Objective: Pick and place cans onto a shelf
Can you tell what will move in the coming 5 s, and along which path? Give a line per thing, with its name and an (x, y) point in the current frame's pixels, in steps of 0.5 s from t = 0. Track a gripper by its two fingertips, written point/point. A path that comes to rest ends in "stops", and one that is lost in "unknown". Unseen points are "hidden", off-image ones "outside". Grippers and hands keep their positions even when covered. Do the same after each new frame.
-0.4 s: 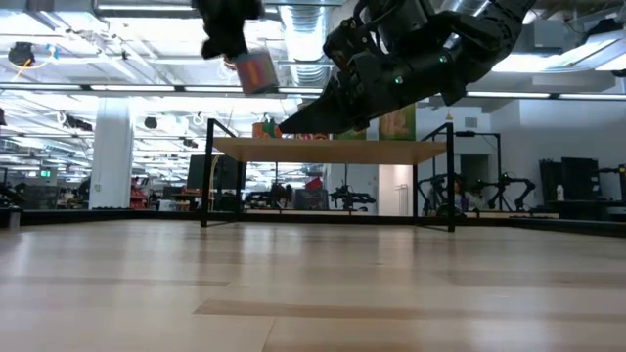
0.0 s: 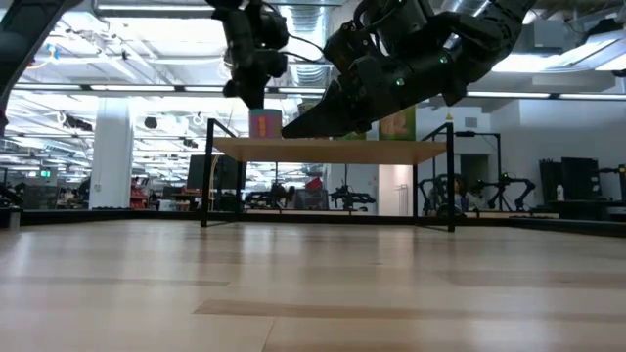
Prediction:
robot's left gripper: (257, 116)/(257, 116) (254, 120)/(255, 119) (253, 120)/(256, 118) (252, 117)/(254, 115) (259, 80)/(260, 78) (259, 48)/(259, 48) (215, 55)/(215, 54) (177, 54)/(176, 53) (166, 78)/(165, 77) (168, 83)/(167, 83) (168, 86)/(168, 85)
robot's right gripper: (285, 132)/(285, 132) (285, 131)/(285, 131) (285, 131)/(285, 131) (285, 132)/(285, 132) (292, 134)/(292, 134) (368, 98)/(368, 98) (436, 98)/(435, 98) (462, 104)/(461, 105) (472, 101)/(471, 101) (478, 96)/(478, 96) (475, 92)/(475, 92)

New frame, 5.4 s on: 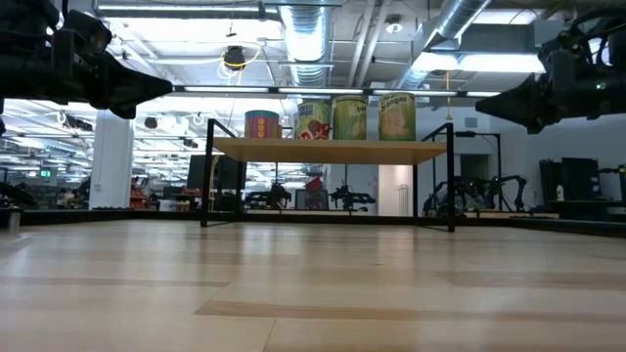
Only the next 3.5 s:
robot's left gripper: (170, 90)/(170, 89) (174, 120)/(173, 119) (168, 162)/(167, 161) (167, 163)/(167, 162) (171, 107)/(171, 106) (170, 94)/(170, 93) stops

